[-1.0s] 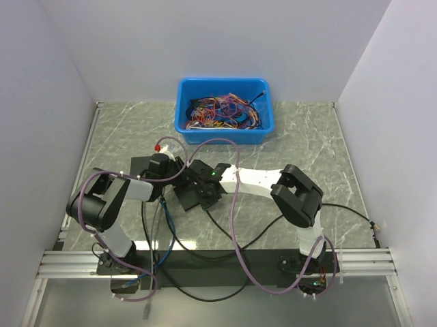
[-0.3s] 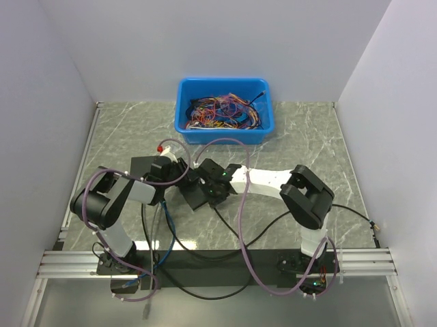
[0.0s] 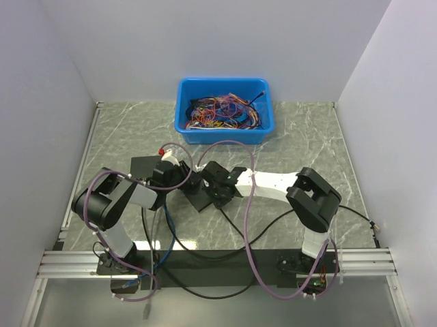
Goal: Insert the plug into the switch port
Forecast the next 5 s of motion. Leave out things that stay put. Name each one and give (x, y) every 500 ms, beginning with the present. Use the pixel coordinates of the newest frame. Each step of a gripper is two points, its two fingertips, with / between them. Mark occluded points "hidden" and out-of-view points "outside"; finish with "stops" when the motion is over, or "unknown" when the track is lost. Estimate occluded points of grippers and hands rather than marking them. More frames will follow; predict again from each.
small black network switch: (199, 193) (205, 195) (209, 196) (211, 195) (216, 195) (218, 196) (214, 179) (212, 180) stops
black cable plug: (216, 204) (224, 201) (228, 200) (230, 198) (236, 198) (237, 198) (230, 178) (229, 177) stops
robot's left gripper: (198, 179)/(202, 177) (201, 180)/(205, 179) (206, 185)/(210, 184) (207, 185)/(211, 184) (217, 184)/(222, 183) (213, 189)/(219, 189) (201, 184)/(209, 182) (195, 187)/(204, 186) (185, 184)/(194, 183) (175, 171)/(185, 169) (149, 172)/(160, 167)
robot's right gripper: (217, 205)/(219, 204) (220, 205)/(221, 204) (228, 201)/(229, 200) (227, 201)/(228, 199) (236, 201)/(237, 200) (237, 201)/(238, 200) (226, 180)/(234, 174) (203, 176)/(214, 168) (200, 168)/(215, 159) (206, 169)/(221, 160) (214, 188)/(228, 176)

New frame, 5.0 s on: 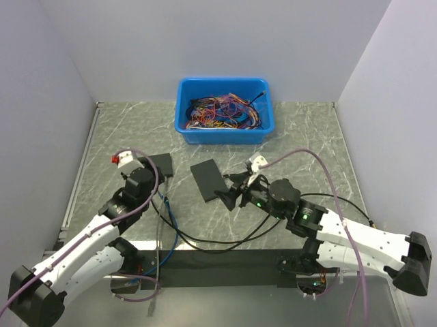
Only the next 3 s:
robot's left gripper: (147, 172)/(158, 167) (130, 173)/(142, 166) (109, 175)/(120, 166) (116, 161)/(126, 156) (120, 159)/(141, 153) stops
robot's right gripper: (215, 189)/(229, 177) (224, 201)/(236, 188) (227, 203)/(239, 190) (226, 206)/(239, 194) (226, 205)/(239, 194) (227, 213)/(243, 205) (229, 217)/(246, 211)

